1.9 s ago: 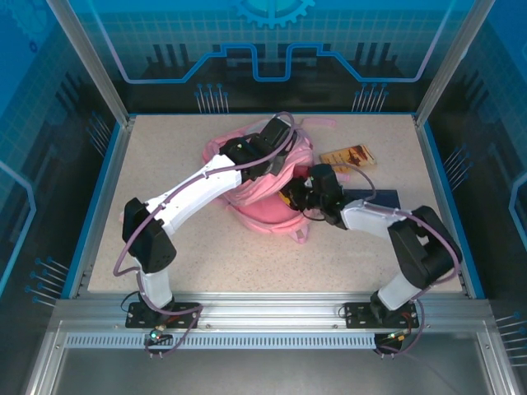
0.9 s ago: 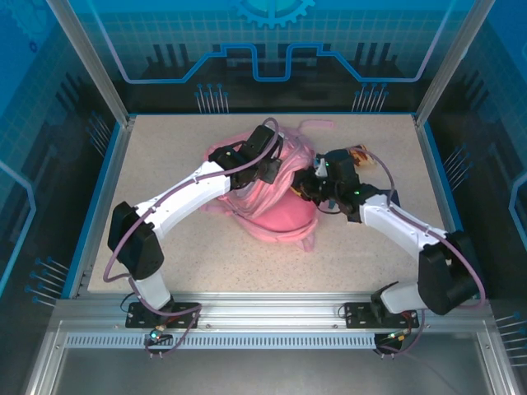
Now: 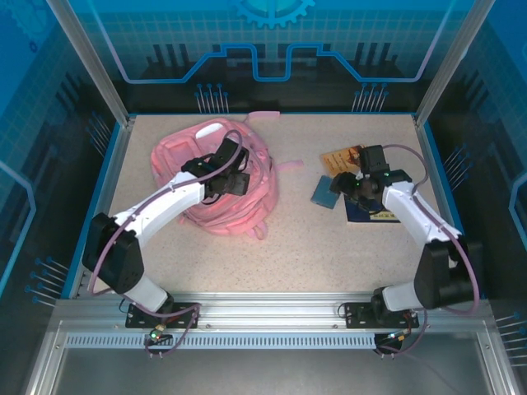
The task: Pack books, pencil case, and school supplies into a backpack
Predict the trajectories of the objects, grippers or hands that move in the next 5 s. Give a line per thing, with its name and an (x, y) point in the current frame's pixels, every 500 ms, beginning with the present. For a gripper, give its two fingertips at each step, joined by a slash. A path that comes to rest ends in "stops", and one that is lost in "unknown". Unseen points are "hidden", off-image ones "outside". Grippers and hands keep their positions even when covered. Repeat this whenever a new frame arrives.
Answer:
navy book with yellow label: (372, 206) (372, 206) (374, 211) (343, 236) (343, 236) (340, 236) (338, 235) (336, 235) (337, 234) (332, 215) (314, 192)
robot's left gripper: (224, 174)/(242, 179) (225, 173)/(254, 176) (229, 175)/(258, 178) (250, 187)/(278, 191) (286, 207)/(312, 211) (309, 220)/(328, 222) (323, 228)/(333, 229) (321, 228)/(328, 230) (321, 227)/(329, 230) (299, 190)/(322, 193) (280, 184)/(301, 180)
robot's right gripper: (338, 188)/(355, 199) (345, 182)/(358, 190) (344, 200)/(356, 207) (314, 237)/(329, 242) (355, 223)/(372, 234) (358, 235)/(373, 244) (353, 239)/(366, 246) (351, 234)/(359, 239) (353, 234)/(354, 234) (358, 213)/(359, 213) (330, 190)/(331, 190)

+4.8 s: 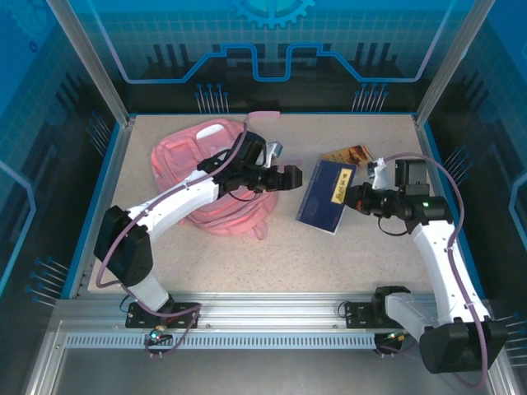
pink backpack: (214, 176) (214, 176) (214, 176) (214, 176) (214, 176) (214, 176) (214, 176) (214, 176) (217, 177) (223, 178) (229, 179)
navy book with yellow label: (326, 196) (306, 189) (292, 175) (276, 150) (272, 133) (268, 141) (284, 149) (308, 164) (311, 178) (309, 182) (306, 186)
robot's left gripper: (280, 181)/(303, 179) (291, 178)/(301, 174) (284, 168)/(285, 168) (259, 136)/(260, 135) (256, 127)/(257, 125) (254, 135)/(255, 134) (247, 160)/(259, 146) (224, 181)/(252, 184) (226, 186)/(246, 194) (231, 188)/(243, 195) (238, 163)/(240, 164)
robot's right gripper: (343, 196)/(343, 196) (322, 187)/(323, 187) (319, 177)/(330, 186) (294, 171)/(301, 190) (278, 151)/(277, 173) (281, 148)/(279, 159) (293, 163)/(293, 164) (319, 179)/(320, 181) (320, 187)/(322, 188) (321, 187)/(322, 188) (325, 191)/(326, 192)

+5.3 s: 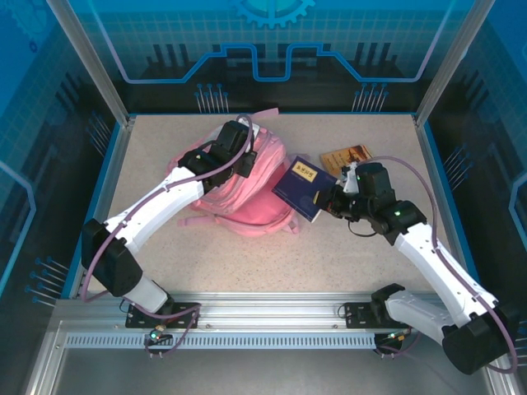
pink backpack: (233, 179) (236, 179) (246, 181) (247, 181) (247, 181) (239, 184) (227, 187) stops
navy book with yellow label: (305, 188) (274, 195) hidden hidden hidden hidden hidden hidden hidden hidden hidden
small teal wallet: hidden hidden hidden (327, 192) hidden hidden (327, 192) (327, 192) (340, 201) (349, 207) (349, 207)
robot's left gripper: (242, 148)/(243, 148) (247, 148)/(248, 148) (247, 146)/(247, 147) (247, 147)/(248, 147) (245, 146)/(246, 146) (244, 152)/(245, 152) (231, 184)/(247, 189) (222, 191)/(249, 192) stops
robot's right gripper: (317, 197)/(319, 198) (281, 199)/(283, 200) (260, 184)/(261, 186) (241, 177)/(246, 184) (250, 175)/(258, 186) (280, 183)/(282, 187) (321, 177)/(334, 188) (303, 169)/(316, 178) (321, 182)/(335, 191) (334, 158)/(349, 167) (325, 157)/(339, 165)

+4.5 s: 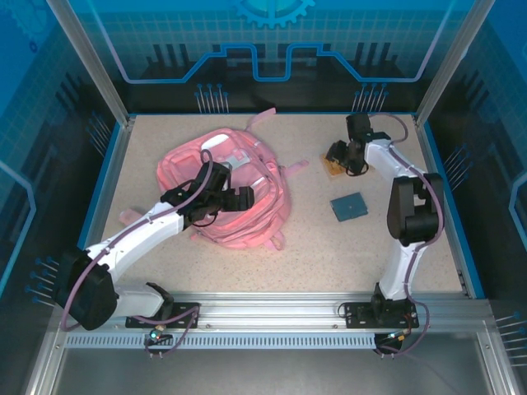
orange paperback book: (348, 160) (348, 160) (329, 192) (322, 225) (322, 226) (322, 226) (321, 226) (319, 225) (316, 211) (309, 194) (298, 188)
small teal wallet: (349, 207) (349, 207) (350, 211) (354, 218) stops
robot's left gripper: (221, 193)/(249, 193) (223, 195)/(250, 193) (232, 192)/(259, 191) (257, 195)/(283, 197) (293, 213)/(312, 214) (302, 225)/(314, 226) (305, 227)/(314, 229) (306, 227)/(314, 229) (296, 202)/(319, 206) (275, 188)/(296, 182) (291, 180)/(296, 177)
robot's right gripper: (334, 158)/(349, 167) (325, 157)/(339, 165) (312, 192)/(327, 199) (312, 232)/(329, 236) (329, 225)/(345, 232) (328, 230)/(340, 235) (330, 231)/(338, 234) (330, 228)/(333, 230) (337, 215)/(337, 216) (318, 195)/(319, 196) (312, 193)/(312, 194)

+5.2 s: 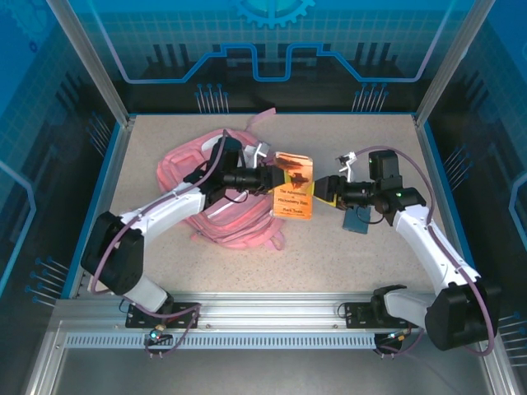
pink backpack: (224, 188) (224, 188) (224, 188) (224, 188) (224, 188) (224, 188) (224, 188) (224, 188) (233, 190) (239, 191) (242, 192)
orange paperback book: (293, 186) (268, 156) (264, 146) (264, 149) (285, 156) (313, 168) (327, 177) (326, 178) (325, 184) (304, 197) (277, 199)
robot's left gripper: (288, 179)/(291, 177) (261, 151)/(263, 148) (258, 142)/(259, 138) (258, 145)/(259, 141) (250, 165)/(260, 150) (226, 189)/(254, 189) (241, 198)/(258, 207) (245, 200)/(252, 204) (241, 172)/(243, 173) (244, 159)/(245, 160) (247, 159)/(248, 160)
robot's right gripper: (309, 188)/(318, 195) (298, 177)/(306, 196) (281, 162)/(282, 184) (278, 154)/(276, 167) (291, 165)/(292, 169) (332, 177)/(335, 180) (336, 185)/(339, 188) (336, 185)/(339, 188) (338, 192)/(342, 194) (321, 204)/(324, 207) (282, 205)/(284, 208)

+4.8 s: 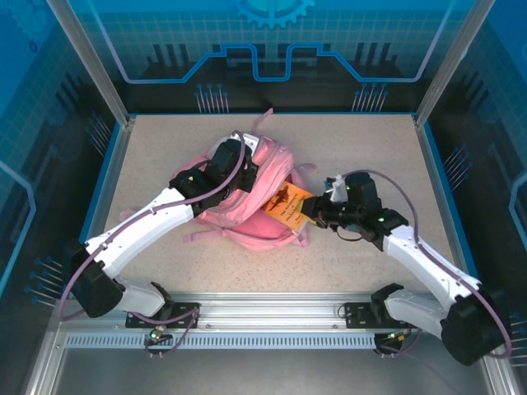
pink backpack: (241, 192) (243, 192) (246, 190) (246, 190) (247, 190) (248, 189) (249, 188) (249, 188) (251, 186) (256, 183) (257, 179)
orange paperback book: (288, 206) (259, 189) hidden hidden hidden hidden hidden hidden hidden hidden hidden
robot's left gripper: (246, 159)/(247, 159) (248, 159)/(248, 160) (247, 159)/(248, 159) (245, 159)/(246, 159) (256, 164)/(256, 165) (279, 160)/(290, 164) (225, 187)/(249, 182) (228, 222)/(240, 213) (239, 216)/(243, 212) (247, 207)/(247, 206) (250, 199)/(250, 199)
robot's right gripper: (299, 207)/(301, 210) (266, 188)/(269, 192) (246, 178)/(249, 181) (247, 181)/(256, 193) (300, 184)/(308, 196) (327, 191)/(340, 202) (302, 206)/(322, 212) (285, 210)/(310, 216) (280, 214)/(304, 218) (266, 229)/(287, 229) (262, 227)/(272, 227)

